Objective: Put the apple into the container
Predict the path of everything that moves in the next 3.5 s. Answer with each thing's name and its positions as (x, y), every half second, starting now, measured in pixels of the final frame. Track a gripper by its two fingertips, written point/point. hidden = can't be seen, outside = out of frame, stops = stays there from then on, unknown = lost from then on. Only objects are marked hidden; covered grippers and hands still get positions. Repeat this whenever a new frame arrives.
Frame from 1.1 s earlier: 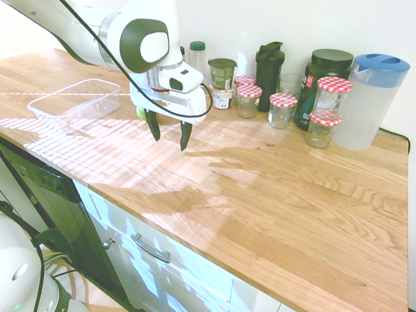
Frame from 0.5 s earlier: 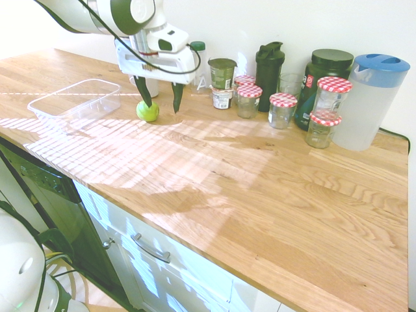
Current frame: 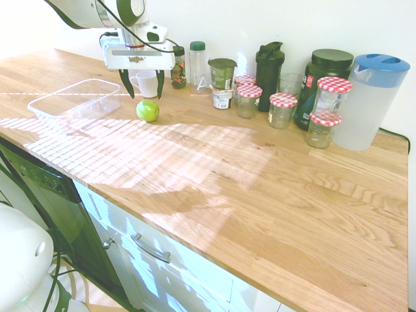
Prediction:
green apple: (148, 111) (148, 111) (148, 111) (148, 110) (122, 67) (84, 76) (89, 97) (93, 102)
gripper: (161, 96)/(137, 95) (159, 109)/(135, 111) (160, 113)/(136, 115) (159, 115)/(140, 116) (132, 72)/(112, 72) (93, 82)/(73, 81) (100, 103)/(81, 102) (103, 106)/(83, 105)

